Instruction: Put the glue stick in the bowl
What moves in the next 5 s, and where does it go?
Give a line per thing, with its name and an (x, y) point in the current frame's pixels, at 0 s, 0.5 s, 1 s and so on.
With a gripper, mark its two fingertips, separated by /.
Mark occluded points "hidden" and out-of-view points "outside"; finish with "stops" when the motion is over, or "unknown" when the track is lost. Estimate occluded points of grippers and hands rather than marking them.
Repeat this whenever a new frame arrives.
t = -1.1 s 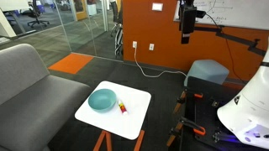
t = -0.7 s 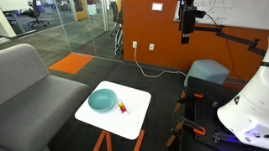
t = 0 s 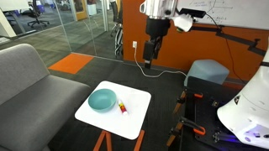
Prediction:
glue stick with red and yellow label: (123, 108) (123, 108) (123, 108) (123, 108) (123, 108) (123, 108) (124, 107) (119, 102) (114, 97) (109, 97) (104, 98)
gripper: (154, 58)/(148, 67) (143, 79)/(132, 86) (133, 94)/(121, 101) (133, 104)/(121, 111) (132, 106)/(120, 111) (131, 108)/(121, 112) (128, 110)/(124, 112) (127, 102)/(123, 104) (121, 95)/(116, 96) (110, 98)/(105, 100) (107, 100)/(102, 102)

